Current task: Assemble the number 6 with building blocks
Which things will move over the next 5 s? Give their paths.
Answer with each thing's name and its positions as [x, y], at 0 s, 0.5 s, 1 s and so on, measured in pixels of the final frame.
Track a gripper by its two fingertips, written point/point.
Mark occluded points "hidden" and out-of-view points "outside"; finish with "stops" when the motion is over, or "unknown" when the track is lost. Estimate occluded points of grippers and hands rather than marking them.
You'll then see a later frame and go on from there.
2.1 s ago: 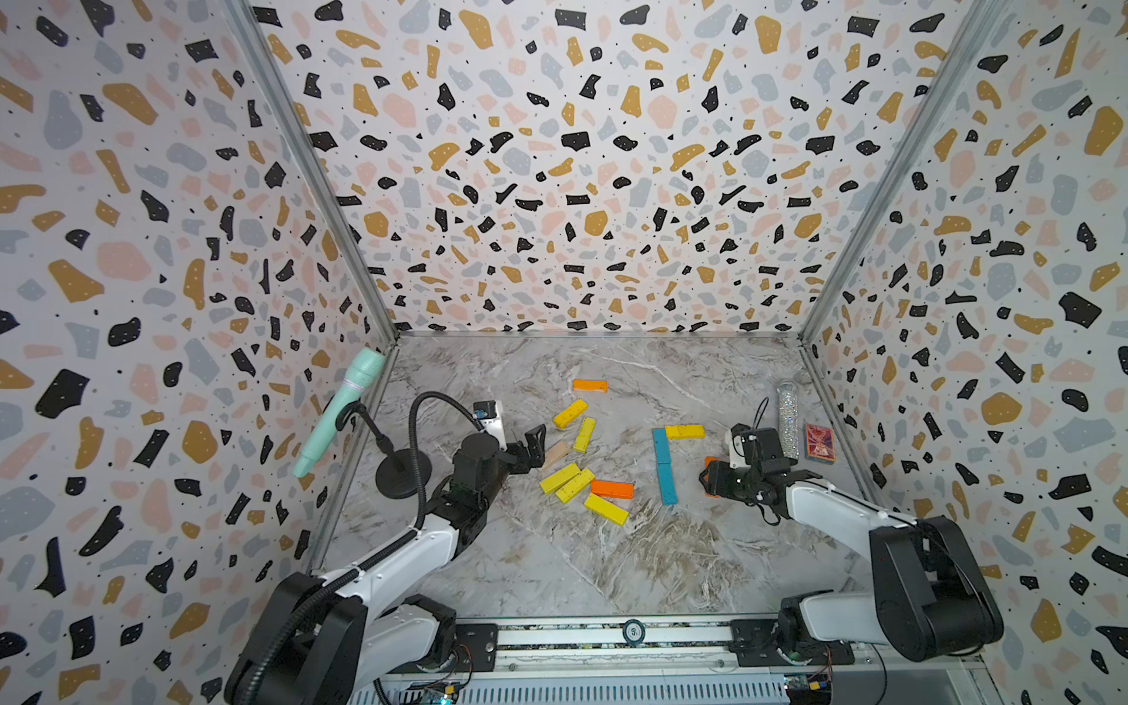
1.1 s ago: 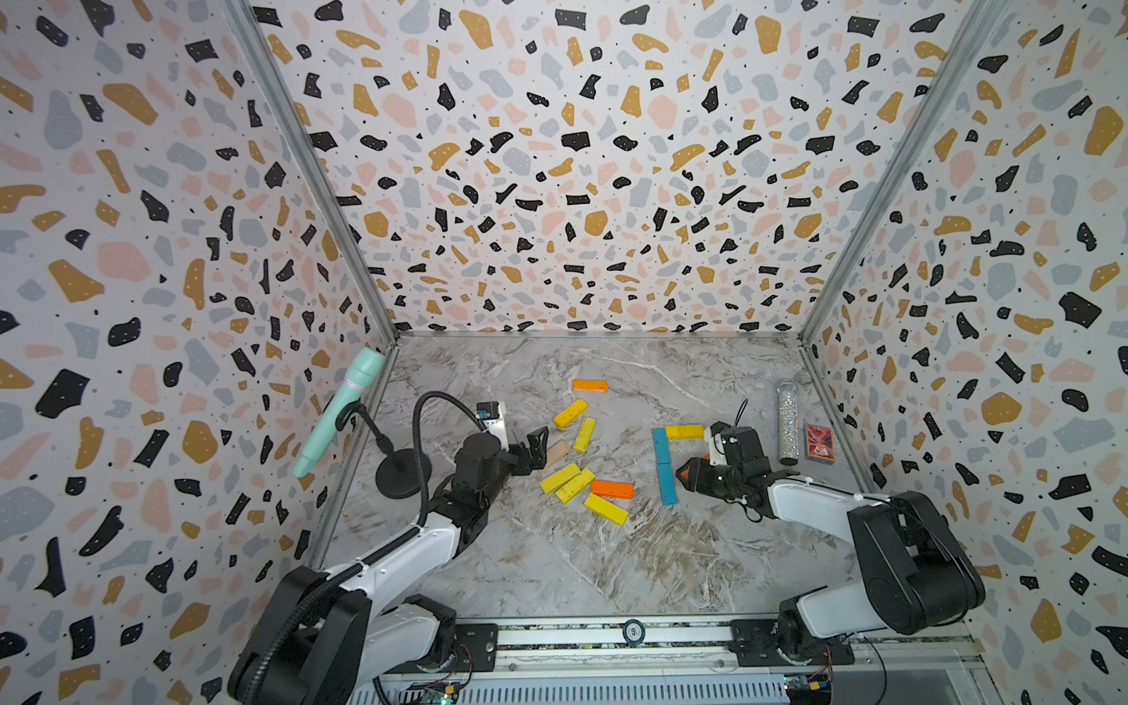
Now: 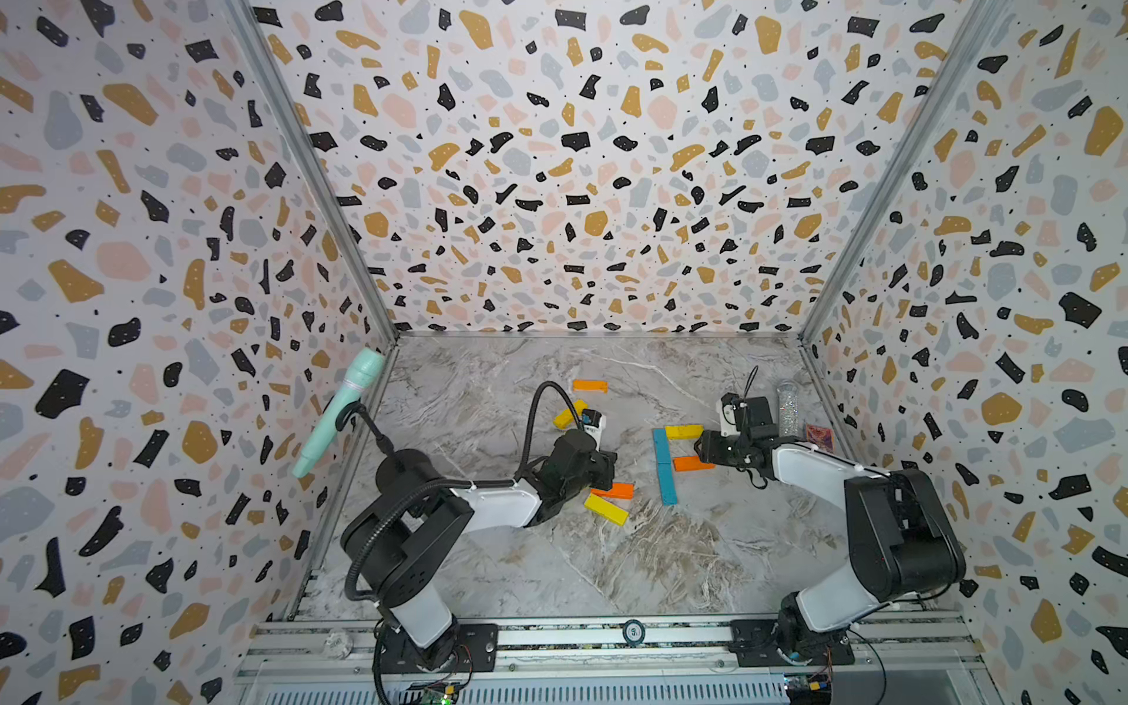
robot's left gripper: [613, 456]/[613, 456] [629, 456]/[630, 456] [633, 467]/[634, 467] [643, 472]/[644, 472] [645, 475]/[645, 475] [652, 475]/[652, 476] stops

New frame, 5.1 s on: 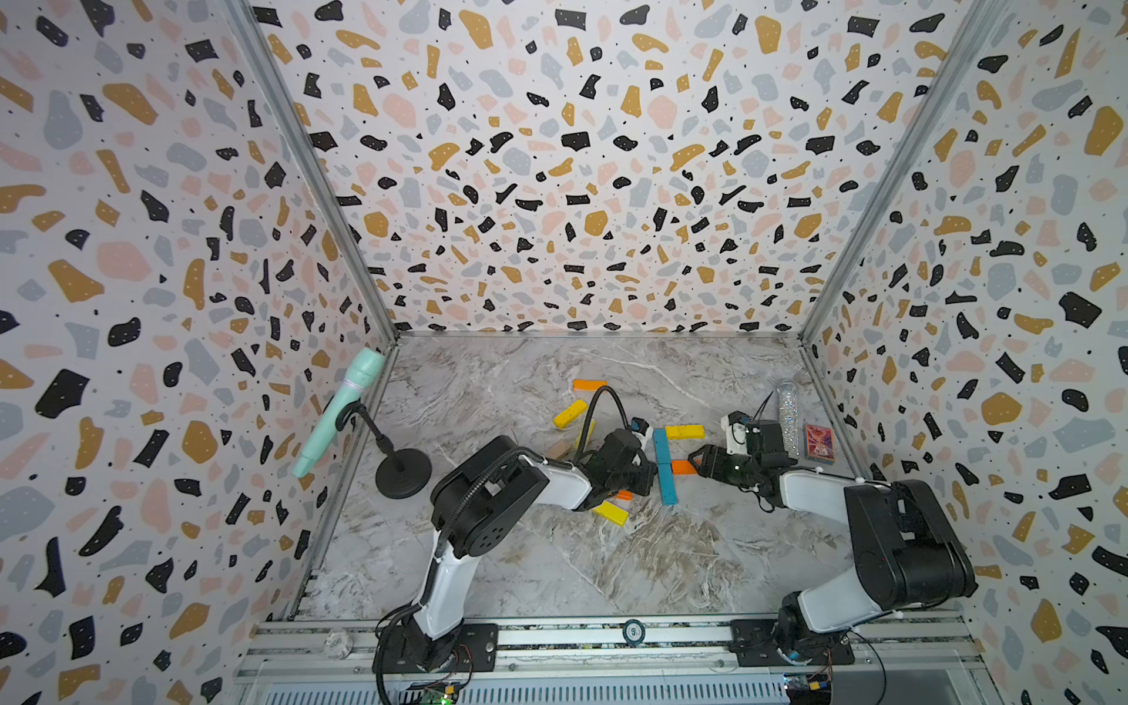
yellow block: [583, 434] [583, 434] [583, 434] [583, 434] [583, 434] [583, 434] [583, 434] [583, 434] [586, 435] [596, 439] [633, 445]
robot's left gripper: [655, 471]/[656, 471] [652, 470]/[653, 470] [652, 472]/[653, 472] [654, 473]/[655, 473] [656, 472]/[657, 472] [653, 471]/[654, 471] [554, 376]/[593, 380] [483, 441]/[528, 435] [483, 440]/[527, 436] [483, 447]/[527, 442] [498, 446]/[541, 446]
robot's right gripper: [690, 458]/[711, 464] [693, 460]/[715, 466] [693, 461]/[715, 468] [689, 460]/[711, 466] [688, 460]/[710, 466] [694, 451]/[718, 456] [631, 430]/[656, 424] [574, 447]/[599, 441] [570, 432]/[592, 427] [583, 434]/[596, 430] [610, 440]/[622, 436]

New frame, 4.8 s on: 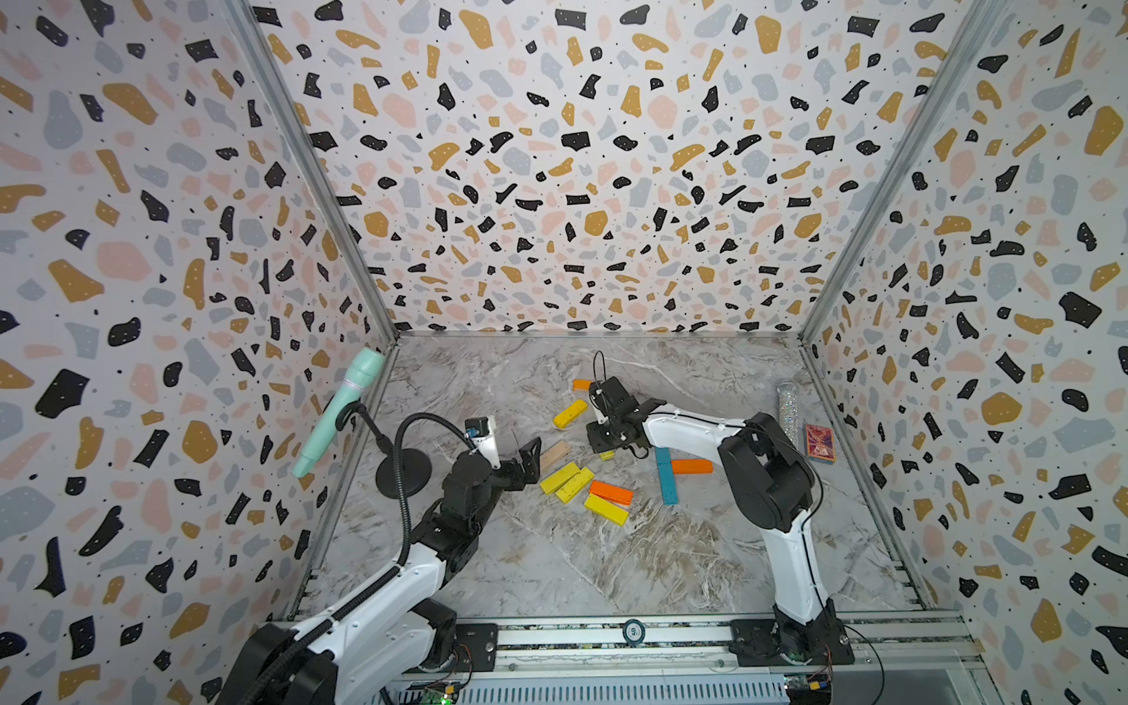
yellow block: [604, 442] [677, 449] [714, 504] [714, 503] [714, 499] [713, 497] [711, 494] [710, 492] hidden hidden hidden
robot's left gripper: [492, 443]/[535, 441] [507, 446]/[548, 447] [533, 441]/[573, 445] [546, 446]/[586, 452] stops
robot's right gripper: [591, 439]/[602, 436] [668, 448]/[680, 445] [703, 498]/[716, 498] [706, 501]/[719, 501] [701, 493]/[724, 492] [706, 512]/[716, 513] [709, 526]/[717, 528] [710, 517]/[722, 521] [706, 511]/[728, 519] [708, 499]/[733, 505] [710, 494]/[734, 499]

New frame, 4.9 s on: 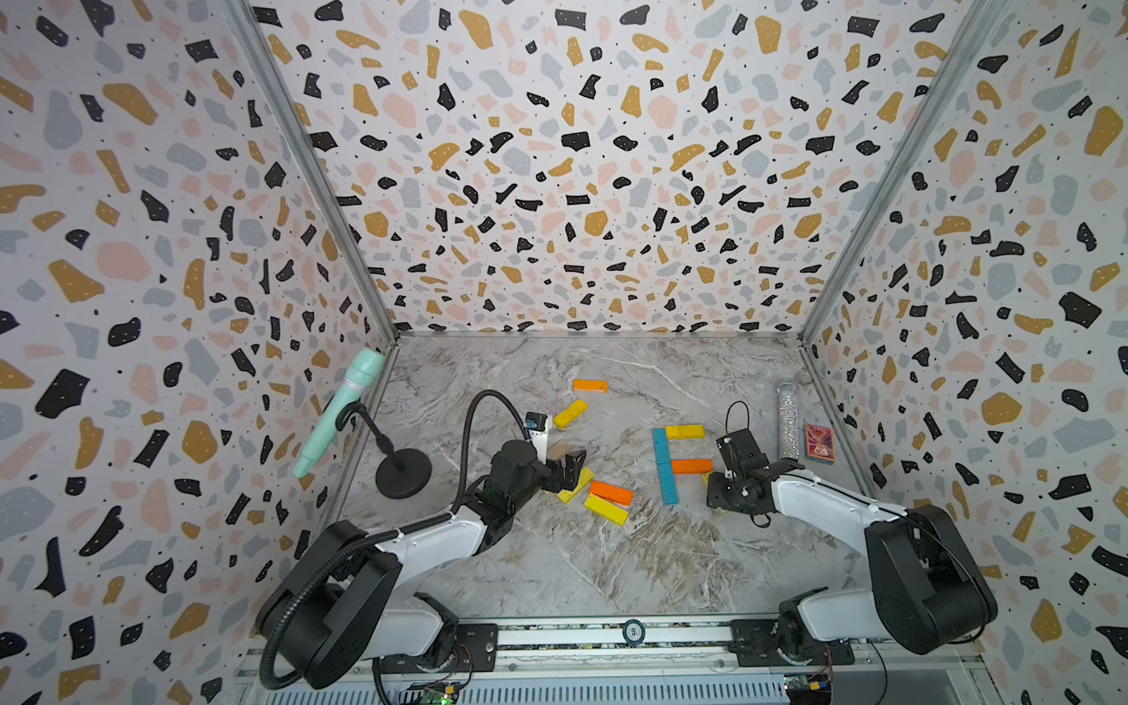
robot's right gripper: [710, 495]/[734, 499] [713, 484]/[737, 489] [708, 485]/[732, 490] [707, 484]/[730, 488] [711, 471]/[734, 477] [737, 489]/[747, 494] [735, 500]/[743, 504] [735, 500]/[742, 504] [734, 503]/[742, 506] [736, 505]/[744, 509] [730, 514]/[734, 516]

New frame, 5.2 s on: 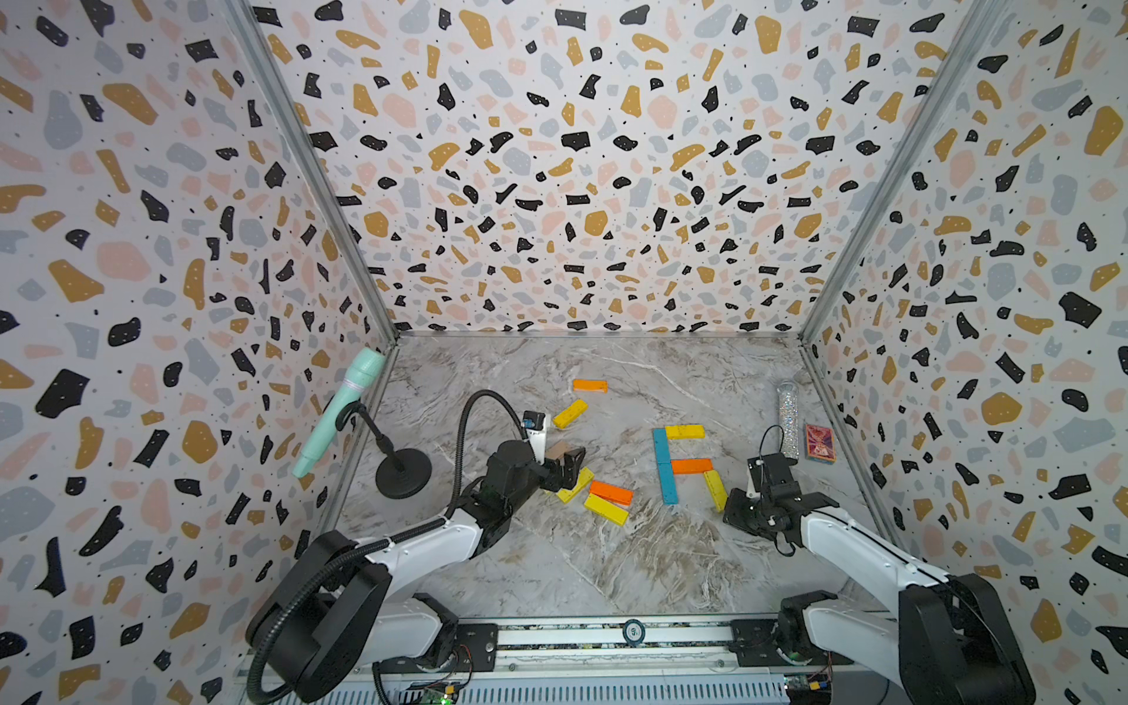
golden yellow block: [569, 414] [569, 414] [569, 414] [569, 414] [569, 414] [569, 414] [569, 414] [569, 414] [569, 414] [565, 427] [561, 435]
robot's left gripper: [541, 442]/[581, 451] [539, 441]/[580, 450] [539, 441]/[580, 450] [538, 442]/[579, 452] [537, 442]/[578, 451] [533, 417]/[576, 424] [576, 361]/[615, 371] [580, 363]/[614, 373] [590, 372]/[621, 383] [593, 409]/[622, 417] [565, 375]/[606, 381]
robot's right gripper: [728, 515]/[732, 516] [725, 514]/[728, 515] [739, 499]/[740, 500] [734, 497]/[736, 498] [732, 497]/[735, 498] [677, 427]/[698, 426] [655, 438]/[677, 429] [657, 443]/[678, 434] [657, 446]/[678, 437] [659, 443]/[680, 435] [628, 423]/[649, 417]

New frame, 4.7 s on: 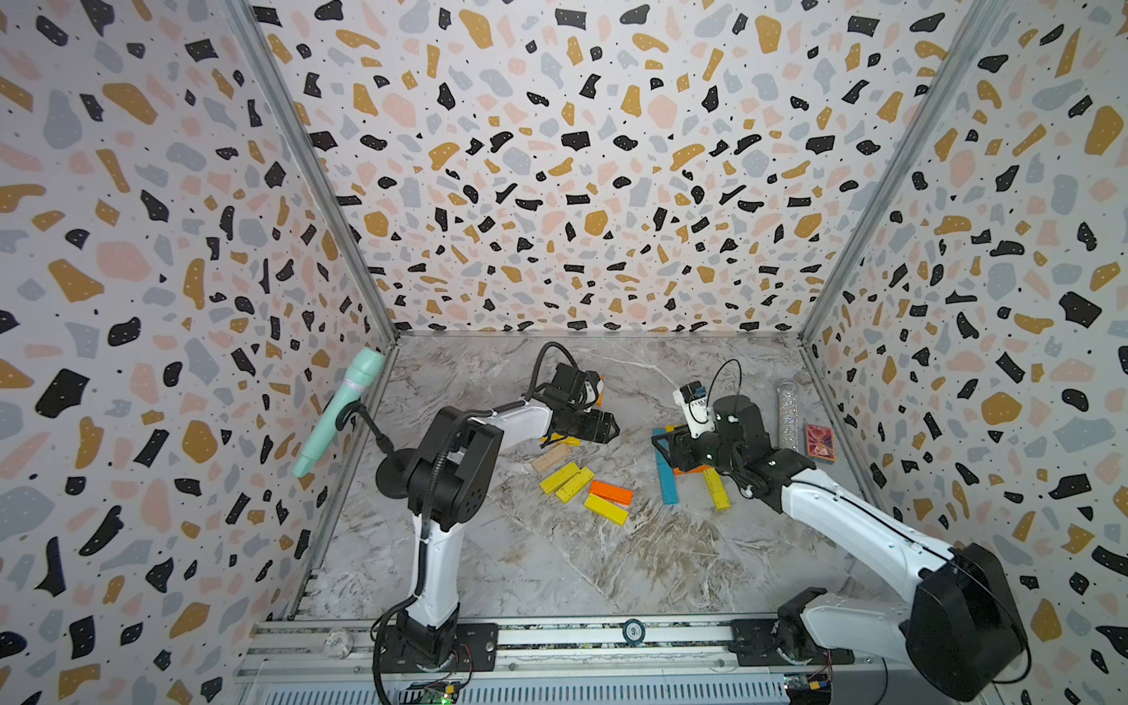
light orange block: [596, 388] [596, 388] hidden hidden hidden [620, 414] [641, 449] [674, 508] [702, 555] [679, 541] [680, 538]
robot's left gripper: [588, 426]/[617, 432] [530, 368]/[575, 370] [485, 407]/[533, 403] [474, 409]/[523, 404] [473, 414]/[522, 409] [481, 416]/[529, 412] [517, 420]/[560, 423] [537, 432]/[578, 439] [536, 442]/[576, 450] [545, 461]/[572, 468] [592, 510]/[593, 510]
robot's right gripper: [652, 440]/[672, 432] [608, 416]/[630, 412] [586, 408]/[608, 404] [581, 393]/[603, 390] [589, 390]/[600, 388] [602, 410]/[612, 407] [644, 452]/[657, 450] [688, 529]/[701, 532] [688, 539]/[711, 547] [670, 547]/[693, 554] [675, 546]/[686, 549]

